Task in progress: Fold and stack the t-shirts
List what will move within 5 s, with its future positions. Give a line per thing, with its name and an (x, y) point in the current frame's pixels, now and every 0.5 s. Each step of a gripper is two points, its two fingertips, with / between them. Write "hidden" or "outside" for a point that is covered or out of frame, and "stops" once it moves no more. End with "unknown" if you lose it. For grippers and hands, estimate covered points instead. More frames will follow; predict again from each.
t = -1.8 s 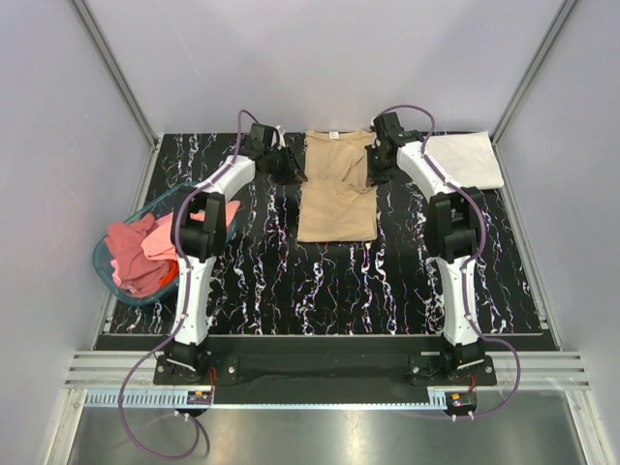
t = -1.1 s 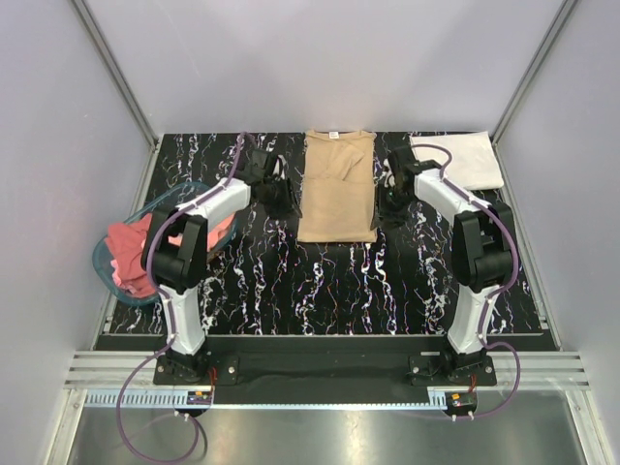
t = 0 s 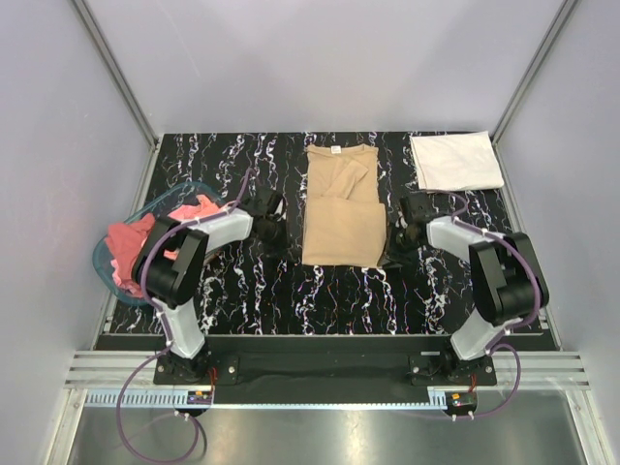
robot's left gripper: (295, 259)/(295, 259) (296, 229)/(305, 227) (301, 210)/(310, 209) (304, 208)/(304, 208) (303, 207)/(303, 207) (299, 201)/(306, 199) (304, 208)/(305, 208) (296, 211)/(304, 209) (294, 263)/(305, 260) (299, 268)/(309, 265) (304, 265)/(310, 263)
robot's right gripper: (378, 265)/(382, 266) (380, 228)/(389, 231) (380, 209)/(387, 212) (376, 214)/(376, 214) (375, 210)/(376, 210) (372, 206)/(380, 210) (375, 207)/(383, 210) (381, 214)/(395, 224) (384, 255)/(395, 268) (380, 257)/(388, 266) (381, 260)/(383, 262)

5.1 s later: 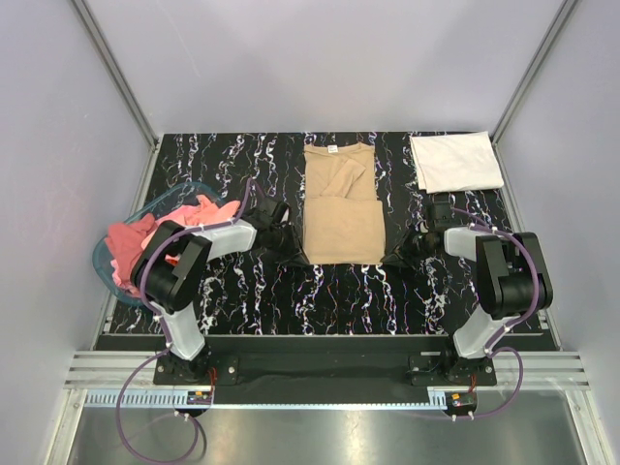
tan t-shirt: (342, 205) (343, 209) (345, 231) (345, 245) (343, 224) (342, 204) (337, 191) (330, 182) (323, 178) (317, 176) (317, 177)
robot's left gripper: (305, 265)/(309, 263) (304, 267)/(304, 267) (307, 291)/(307, 291) (311, 298)/(311, 298) (307, 228)/(307, 228) (303, 177)/(303, 177) (304, 167)/(304, 167) (298, 152)/(298, 152) (287, 151)/(287, 151) (279, 161)/(279, 161) (276, 160)/(280, 158)
robot's right gripper: (382, 262)/(382, 262) (386, 263)/(386, 263) (398, 279)/(398, 279) (402, 286)/(402, 286) (393, 218)/(393, 218) (377, 169)/(377, 169) (367, 157)/(367, 157) (361, 153)/(369, 161) (359, 175)/(369, 182) (348, 180)/(356, 185) (352, 189)/(352, 189)

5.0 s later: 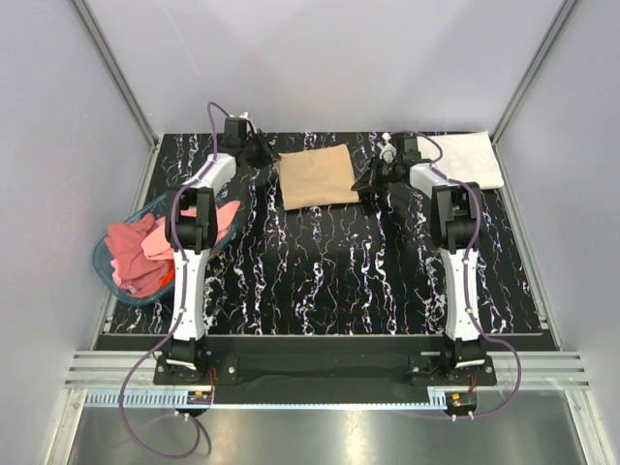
tan t-shirt: (317, 177) (319, 180) (325, 198) (330, 219) stops
robot's left gripper: (276, 160)/(279, 158) (284, 180)/(290, 178) (291, 206)/(294, 206) (293, 238)/(297, 238) (306, 195)/(311, 194) (299, 196)/(303, 195) (299, 189)/(304, 188) (318, 216)/(323, 216) (297, 244)/(303, 244) (295, 213)/(302, 213) (285, 240)/(291, 241)
robot's right gripper: (352, 190)/(352, 190) (353, 196)/(354, 196) (356, 205)/(356, 205) (364, 237)/(367, 239) (371, 218)/(373, 219) (359, 195)/(360, 196) (359, 188)/(365, 192) (350, 219)/(352, 220) (349, 236)/(351, 238) (355, 194)/(371, 202) (353, 194)/(372, 199)

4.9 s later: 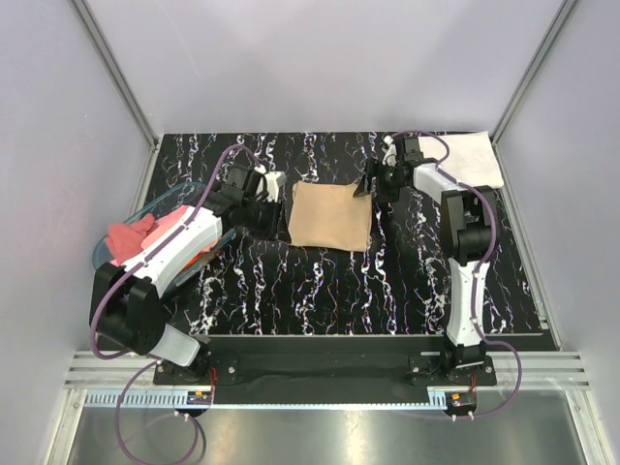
tan t-shirt: (330, 216) (328, 217) (324, 220) (328, 221) (340, 217) (356, 213) (378, 208) (409, 192) (442, 173) (448, 166) (450, 159)
robot's right gripper: (354, 195)/(373, 201) (350, 193)/(363, 196) (351, 200)/(354, 201) (360, 199)/(360, 199) (369, 192)/(369, 192) (367, 195)/(367, 195) (399, 184)/(399, 184) (429, 163)/(429, 163) (460, 141)/(460, 141) (464, 130)/(464, 130) (473, 123)/(473, 123)

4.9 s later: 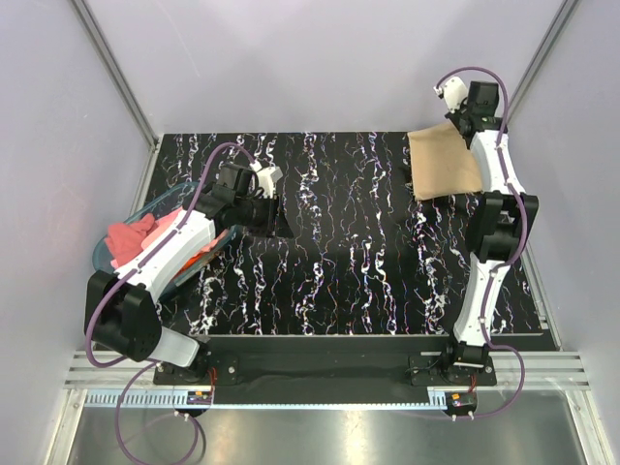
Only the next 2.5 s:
robot's left gripper: (286, 235)/(293, 236) (286, 235)/(293, 236) (284, 235)/(292, 236) (275, 221)/(283, 221) (240, 181)/(268, 186) (243, 207)/(270, 211)
robot's right gripper: (472, 124)/(472, 124) (478, 116)/(478, 116) (469, 122)/(494, 110) (444, 109)/(478, 110) (424, 169)/(451, 184) (416, 204)/(439, 221)

